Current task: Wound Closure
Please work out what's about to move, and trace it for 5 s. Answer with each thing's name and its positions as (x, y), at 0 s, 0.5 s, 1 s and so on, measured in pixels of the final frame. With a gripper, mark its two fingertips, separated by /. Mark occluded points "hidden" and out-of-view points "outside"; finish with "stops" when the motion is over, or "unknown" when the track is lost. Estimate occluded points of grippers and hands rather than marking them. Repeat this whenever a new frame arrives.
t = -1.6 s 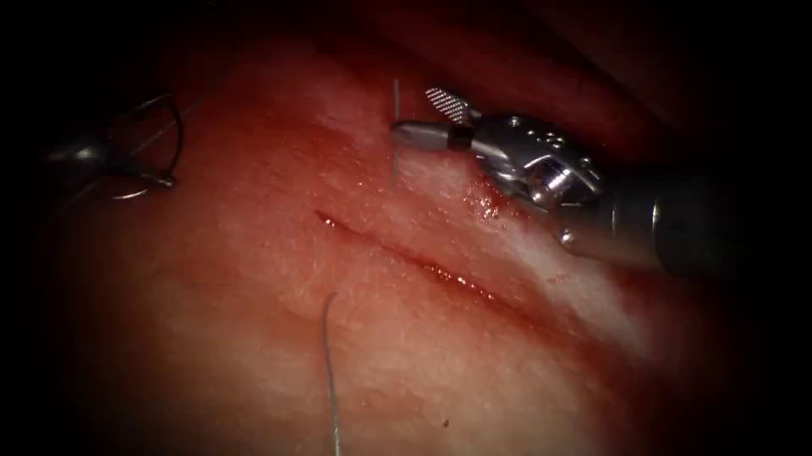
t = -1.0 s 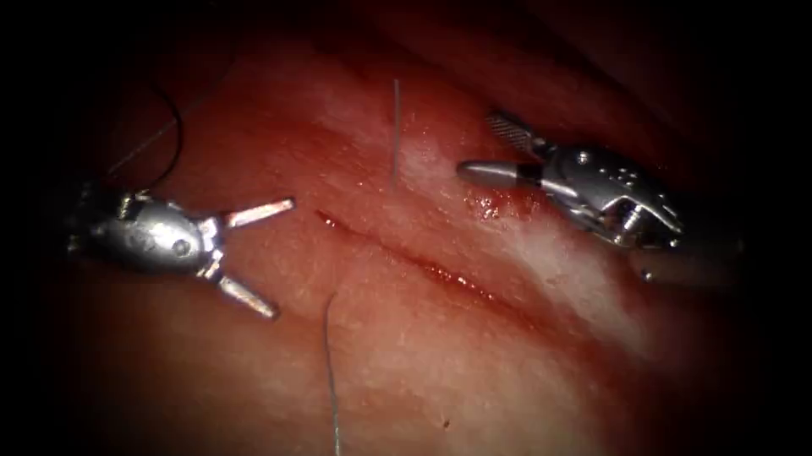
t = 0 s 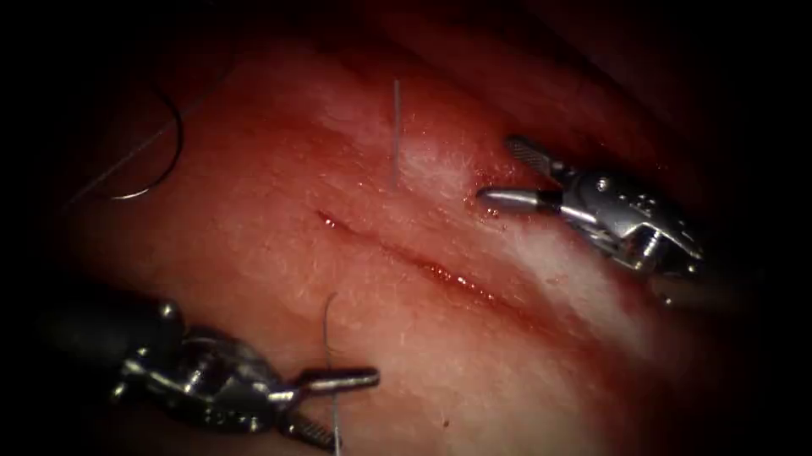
gray suture thread: (332, 298) (319, 300) (309, 301) (311, 301) (312, 301) (308, 308) (317, 300) (347, 267) (369, 247) (374, 247) (381, 247)
left gripper: (378, 376)/(336, 447) (365, 403)/(345, 441) (355, 416)/(351, 428) (354, 375)/(349, 387) (351, 348)/(346, 360) (345, 349)/(339, 360) (343, 333)/(325, 369) (356, 301)/(315, 385) (400, 322)/(359, 409) (423, 369)/(391, 437) (424, 415)/(415, 436)
right gripper: (509, 141)/(477, 195) (506, 153)/(478, 213) (487, 170)/(466, 236) (406, 209)/(398, 283) (325, 243)/(331, 320) (285, 278)/(291, 320) (290, 283)/(291, 293) (324, 235)/(324, 245) (354, 198)/(354, 207) (359, 189)/(359, 198) (360, 185)/(360, 193)

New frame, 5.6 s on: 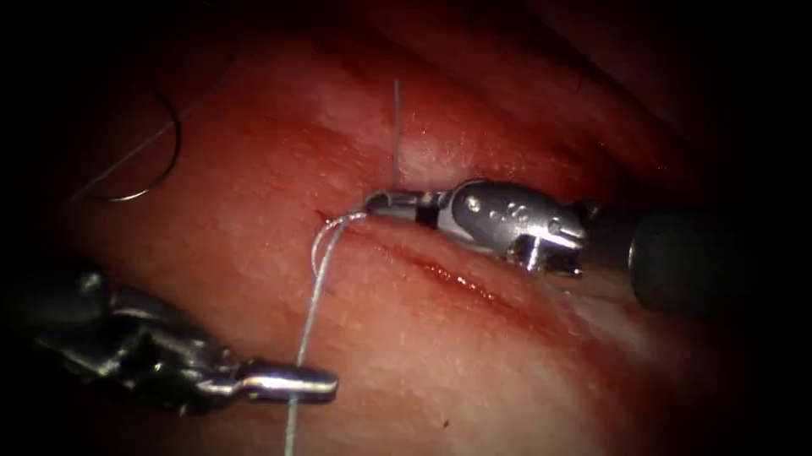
gray suture thread: (327, 256) (256, 171) (247, 174) (251, 175) (254, 162) (272, 187) (297, 204) (315, 218) (318, 228) (298, 215) (297, 224)
left gripper: (337, 381)/(335, 394) (226, 318)/(225, 328) (200, 342)/(198, 353) (212, 342)/(209, 353) (226, 318)/(223, 328) (278, 278)/(277, 289) (319, 278)/(317, 289) (326, 292)/(323, 303) (313, 272)/(311, 285) (293, 156)/(291, 170) (307, 143)/(305, 156)
right gripper: (367, 200)/(367, 208) (391, 198)/(381, 267) (410, 198)/(410, 209) (349, 162)/(349, 171) (326, 156)/(326, 165) (298, 178)/(298, 186) (271, 172)/(270, 190) (268, 158)/(260, 201) (278, 159)/(265, 228) (282, 193)/(274, 263) (274, 226)/(271, 271)

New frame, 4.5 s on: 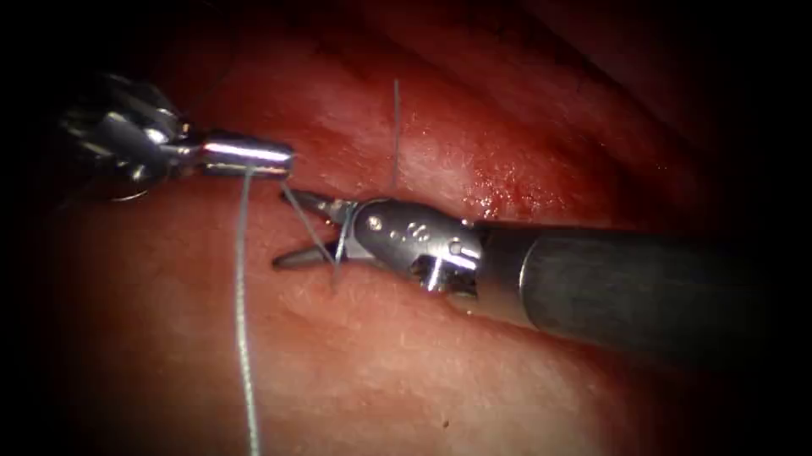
gray suture thread: (298, 215) (297, 224) (296, 233) (299, 247) (308, 242) (311, 241) (321, 243) (331, 246) (343, 247) stops
left gripper: (293, 156)/(291, 170) (307, 143)/(305, 156) (321, 129)/(319, 142) (325, 160)/(324, 171) (318, 156)/(317, 168) (304, 184)/(302, 196) (315, 223)/(312, 234) (330, 250)/(328, 261) (348, 239)/(346, 251) (369, 200)/(368, 212) (361, 187)/(361, 199)
right gripper: (282, 193)/(274, 263) (274, 226)/(271, 271) (267, 260)/(268, 278) (265, 262)/(268, 271) (264, 234)/(271, 286) (276, 204)/(284, 266) (308, 179)/(304, 237) (365, 166)/(347, 218) (391, 158)/(363, 203) (409, 129)/(374, 167) (388, 134)/(376, 147)

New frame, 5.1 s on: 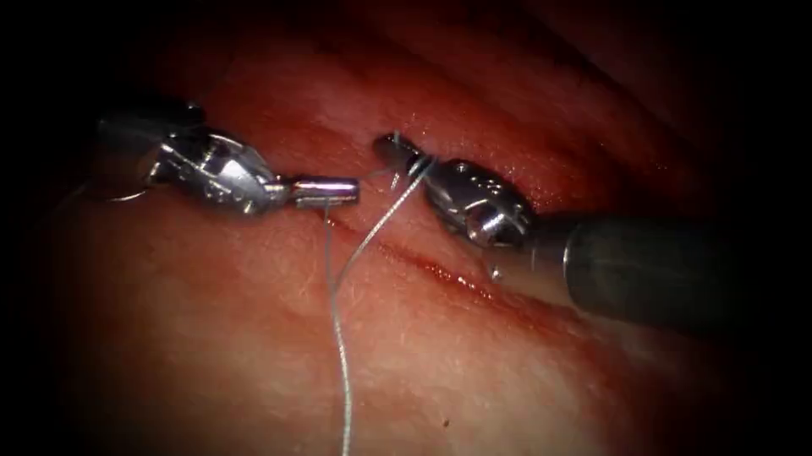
gray suture thread: (343, 247) (377, 222) (412, 196) (417, 201) (421, 205) (425, 209) (414, 210) (366, 217) (339, 224) (311, 232) (307, 251)
left gripper: (358, 186)/(358, 198) (368, 93)/(368, 102) (378, 0)/(378, 6) outside outside outside outside (351, 25)/(352, 37) (317, 121)/(318, 134) (283, 217)/(283, 231) (276, 247)/(276, 261)
right gripper: (382, 137)/(376, 144) (369, 188)/(362, 196) (355, 239)/(349, 247) (339, 277)/(332, 284) (324, 314)/(315, 321) (311, 345)/(302, 353) (315, 352)/(300, 370) (331, 339)/(293, 396) (320, 283)/(299, 316) (308, 228)/(304, 236) (299, 189)/(296, 198)

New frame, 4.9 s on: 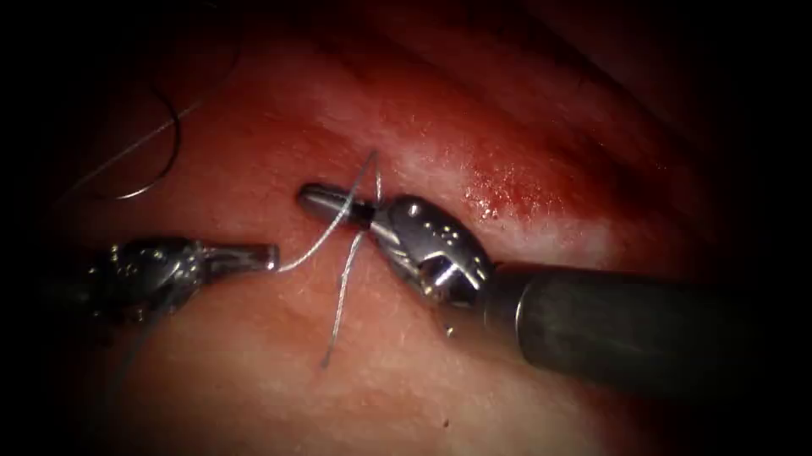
gray suture thread: (308, 252) (300, 248) (302, 247) (306, 247) (310, 247) (308, 247) (305, 249) (299, 270) (292, 296) (285, 322) (287, 319)
left gripper: (277, 251)/(277, 265) (272, 233)/(272, 246) (285, 224)/(285, 236) (303, 217)/(303, 228) (320, 210)/(320, 221) (313, 210)/(313, 220) (307, 214)/(307, 224) (281, 256)/(281, 266) (250, 306)/(250, 317) (219, 356)/(219, 367) (162, 429)/(160, 445)
right gripper: (302, 189)/(298, 198) (288, 188)/(285, 198) (295, 218)/(295, 228) (306, 257)/(310, 266) (317, 295)/(324, 304) (315, 297)/(353, 336) (308, 301)/(355, 348) (316, 297)/(351, 333) (328, 291)/(348, 313) (340, 284)/(345, 293) (358, 234)/(363, 243)

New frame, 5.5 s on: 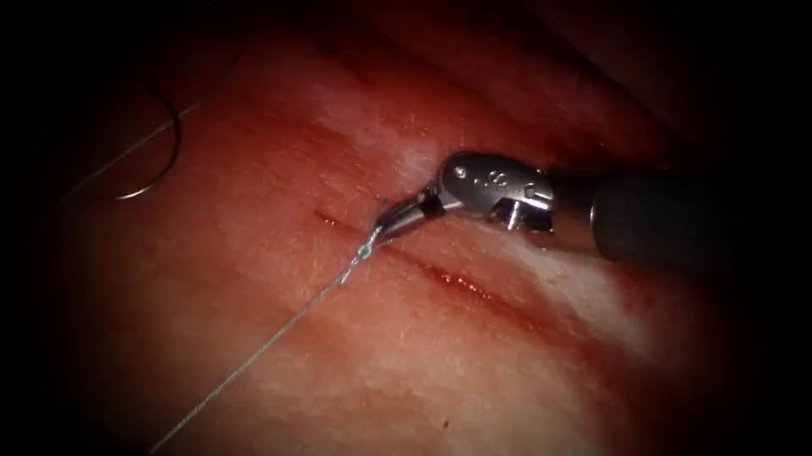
gray suture thread: (294, 320) (296, 315) (295, 307) (290, 296) (285, 285) (279, 310) (292, 234) (321, 221) (336, 222) (342, 234) (345, 241)
left gripper: outside outside outside outside (150, 374)/(147, 391) (274, 270)/(272, 290) (396, 152)/(391, 171) (416, 99)/(413, 115) (407, 90)/(406, 105) (379, 111)/(378, 125) (363, 124)/(362, 137)
right gripper: (374, 225)/(379, 234) (374, 202)/(377, 211) (382, 177)/(382, 195) (402, 151)/(399, 187) (422, 124)/(416, 180) (417, 160)/(412, 189) (331, 184)/(331, 191) (299, 209)/(298, 217) (292, 216)/(290, 224) (302, 211)/(301, 219) (308, 208)/(307, 217)

